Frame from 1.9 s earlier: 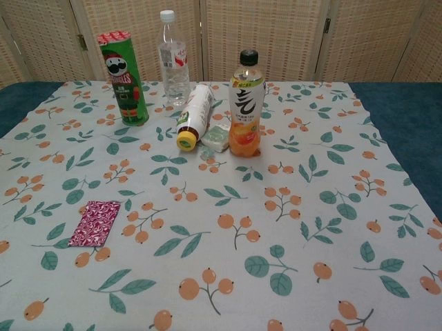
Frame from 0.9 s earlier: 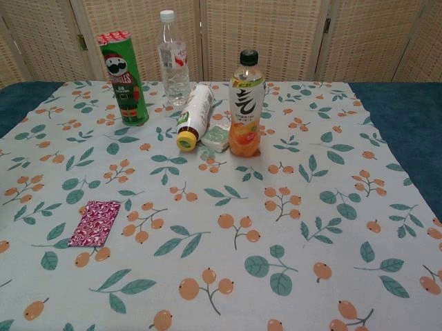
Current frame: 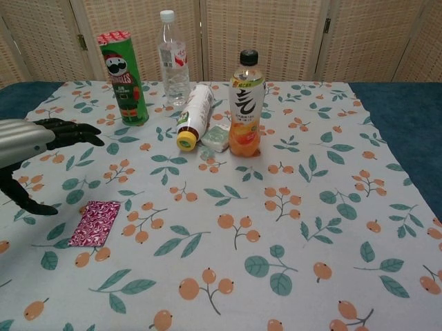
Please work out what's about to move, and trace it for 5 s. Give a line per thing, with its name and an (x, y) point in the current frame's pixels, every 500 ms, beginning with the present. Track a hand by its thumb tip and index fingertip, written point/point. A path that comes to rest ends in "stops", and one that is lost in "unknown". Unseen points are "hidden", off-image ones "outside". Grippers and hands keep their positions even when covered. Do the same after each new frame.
magenta patterned playing card: (95, 223) (95, 223) (95, 223) (99, 218) (98, 214) (98, 213) (98, 211) (104, 198) (109, 189) (110, 182) (110, 181)
magenta patterned playing card: (95, 223) (95, 223) (95, 223) (97, 219) (97, 217) (97, 215) (97, 214) (103, 200) (108, 190) (110, 183) (110, 181)
silver and black robot hand: (57, 212)/(103, 144) (80, 227)/(126, 156) (88, 239)/(133, 169) (92, 231)/(129, 167) (91, 210)/(120, 151) (91, 229)/(129, 160) (94, 237)/(131, 168) (98, 223)/(128, 160) (105, 210)/(130, 149) (107, 203)/(131, 142) (107, 185)/(128, 128)

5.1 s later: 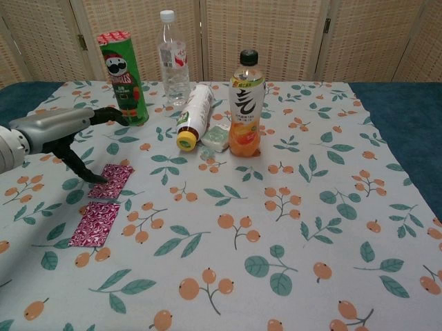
magenta patterned playing card: (110, 181) (110, 181) (110, 181) (109, 181) (80, 181) (80, 181) (77, 181) (62, 181) stops
silver and black robot hand: (106, 181)/(128, 125) (118, 154)/(125, 151) (121, 163)/(126, 170) (117, 171)/(122, 178) (87, 170)/(91, 177) (90, 166)/(94, 173) (90, 173)/(94, 179) (77, 170)/(82, 175) (77, 181)/(90, 179) (68, 223)/(100, 170) (67, 243)/(110, 182)

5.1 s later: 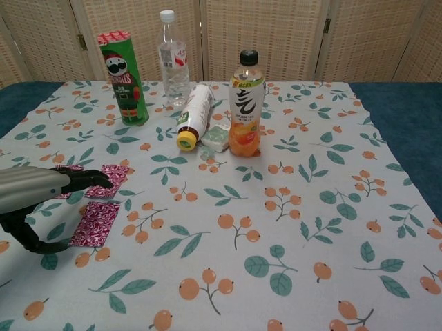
magenta patterned playing card: (95, 224) (95, 224) (95, 224) (94, 225) (90, 228) (90, 228) (90, 228) (83, 216) (67, 186) (59, 174) (61, 179)
silver and black robot hand: (67, 246)/(112, 186) (70, 247)/(113, 190) (70, 252)/(113, 198) (75, 251)/(115, 200) (70, 252)/(110, 203) (69, 253)/(108, 205) (71, 251)/(109, 205) (64, 235)/(98, 193) (48, 201)/(76, 166) (39, 188)/(63, 157) (42, 193)/(69, 161)

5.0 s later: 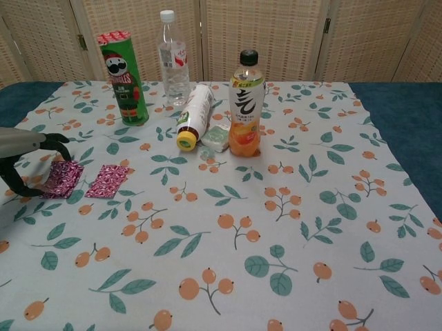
magenta patterned playing card: (107, 181) (107, 181) (107, 181) (107, 181) (107, 181) (107, 181) (108, 181) (104, 180) (77, 170) (57, 176) (58, 179)
silver and black robot hand: (42, 193)/(69, 161) (39, 197)/(67, 163) (41, 197)/(70, 160) (52, 192)/(83, 150) (79, 192)/(112, 153) (87, 198)/(118, 161) (91, 200)/(120, 164) (86, 197)/(114, 163) (57, 184)/(84, 152) (35, 191)/(63, 158) (36, 195)/(66, 162)

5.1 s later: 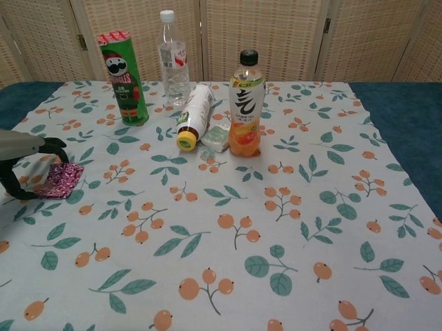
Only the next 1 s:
silver and black robot hand: (37, 196)/(66, 163) (40, 197)/(72, 158) (35, 175)/(60, 129)

